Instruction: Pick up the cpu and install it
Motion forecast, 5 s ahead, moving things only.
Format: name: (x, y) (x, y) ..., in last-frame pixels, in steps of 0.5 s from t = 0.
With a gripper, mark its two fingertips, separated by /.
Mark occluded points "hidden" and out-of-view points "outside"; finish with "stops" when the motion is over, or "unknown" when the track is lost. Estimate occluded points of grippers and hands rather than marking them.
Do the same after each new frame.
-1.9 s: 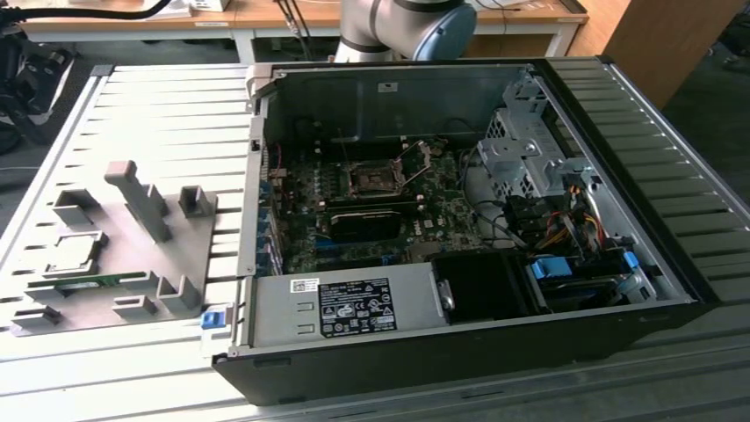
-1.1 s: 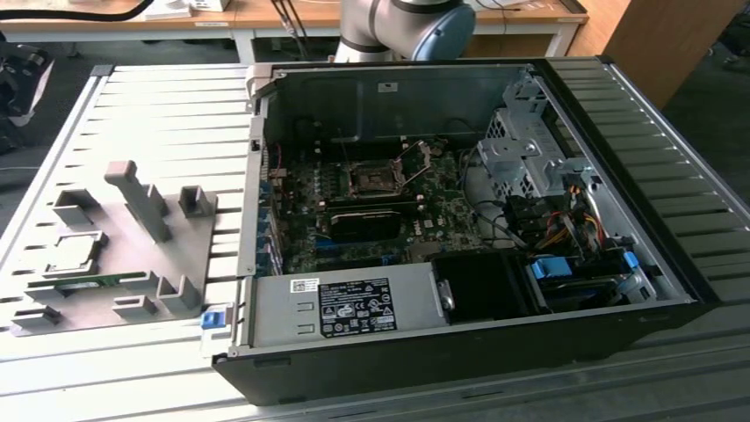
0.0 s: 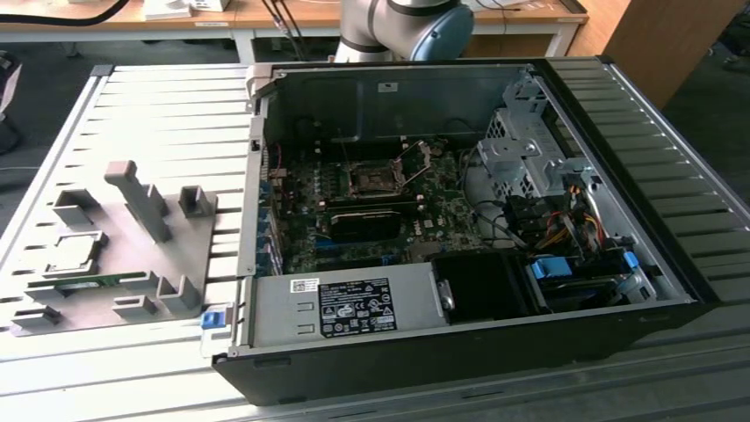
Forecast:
gripper: (18, 164)/(18, 164) (12, 165)/(11, 165) (6, 166)/(5, 166) (1, 167)/outside outside outside (1, 171)/(0, 171) stops

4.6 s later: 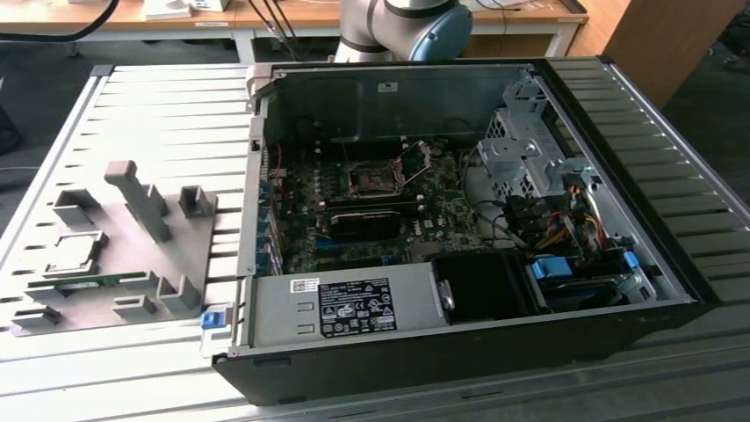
gripper: (3, 174)/(3, 174) (5, 175)/(4, 175) (15, 177)/outside (24, 178)/outside (29, 180)/outside (32, 183)/outside (33, 184)/outside (35, 186)/outside (37, 189)/outside (40, 194)/(3, 195) (49, 199)/outside

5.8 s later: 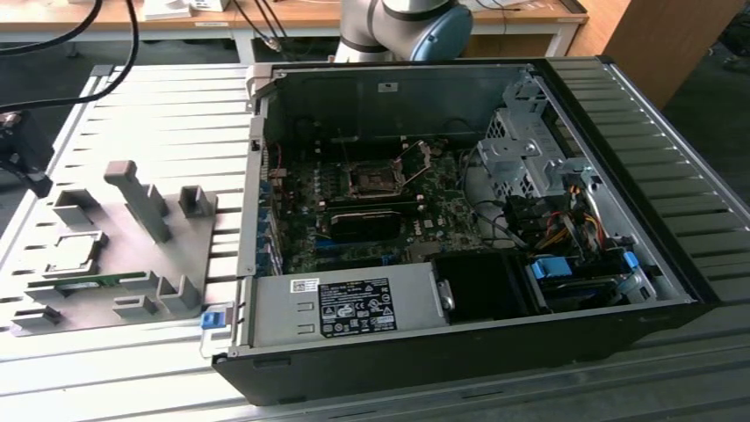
gripper: (58, 206)/outside (63, 210)/(3, 213) (67, 214)/(9, 217) (71, 218)/(13, 221) (73, 220)/(16, 223) (75, 222)/(18, 225) (76, 223)/(19, 226) (78, 225)/(22, 228) (80, 227)/(24, 230) stops

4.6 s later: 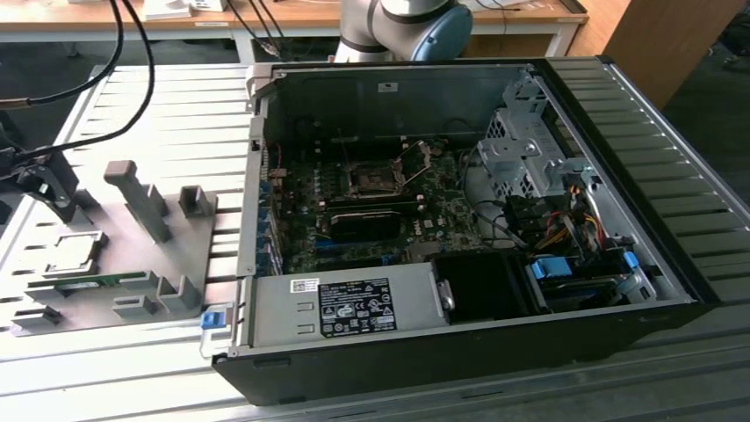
gripper: (81, 228)/(25, 231) (84, 231)/(29, 234) (87, 235)/(33, 238) (89, 239)/(36, 242) (90, 242)/(37, 245) (92, 244)/(40, 248) (93, 246)/(41, 250) stops

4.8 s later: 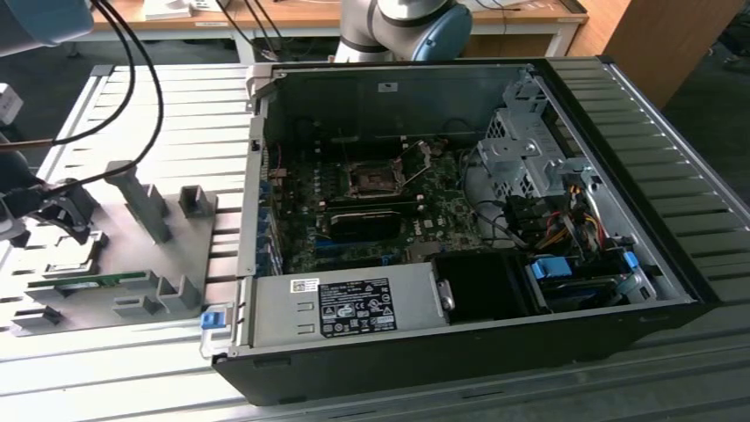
gripper: (96, 249)/(44, 252) (97, 249)/(45, 253) (98, 250)/(46, 254) (99, 253)/(48, 257) (101, 255)/(50, 259) (103, 257)/(53, 261) (105, 259)/(55, 263) stops

